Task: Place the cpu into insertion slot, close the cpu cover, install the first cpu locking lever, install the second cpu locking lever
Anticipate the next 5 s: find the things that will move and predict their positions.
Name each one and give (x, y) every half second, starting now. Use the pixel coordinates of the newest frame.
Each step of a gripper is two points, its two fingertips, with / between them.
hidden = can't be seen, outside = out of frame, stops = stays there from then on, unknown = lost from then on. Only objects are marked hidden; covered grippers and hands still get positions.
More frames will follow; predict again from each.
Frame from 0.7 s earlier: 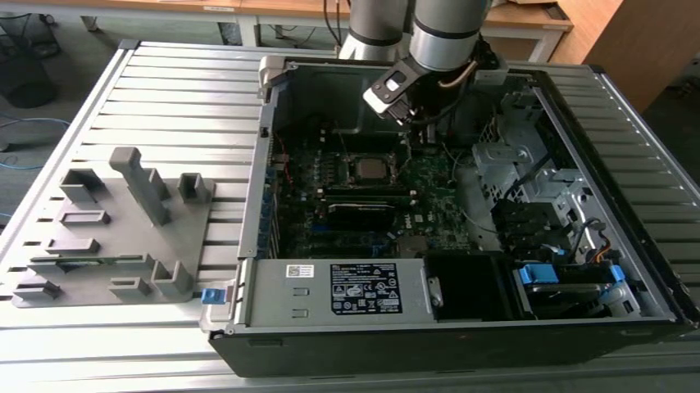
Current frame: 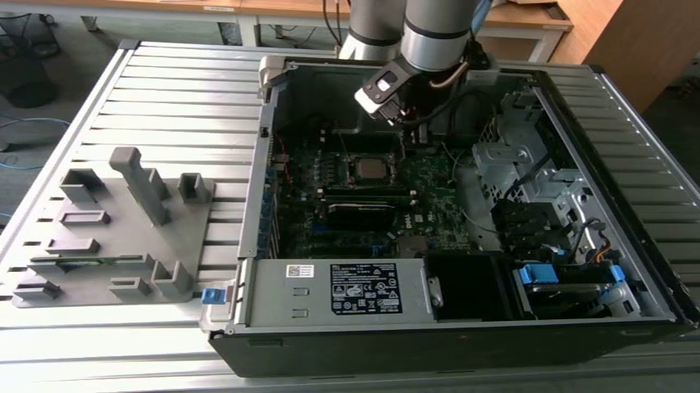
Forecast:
metal CPU socket cover: (398, 155) (393, 154) (383, 160) (371, 169) stops
gripper: (406, 166)/(405, 166) (401, 166)/(401, 166) (396, 167)/(396, 167) (395, 167)/(395, 167) (395, 167)/(395, 167) (392, 167)/(392, 167) (390, 168)/(390, 167) (390, 168)/(390, 167) (386, 168)/(386, 168) (383, 169)/(383, 169) (379, 170)/(379, 170)

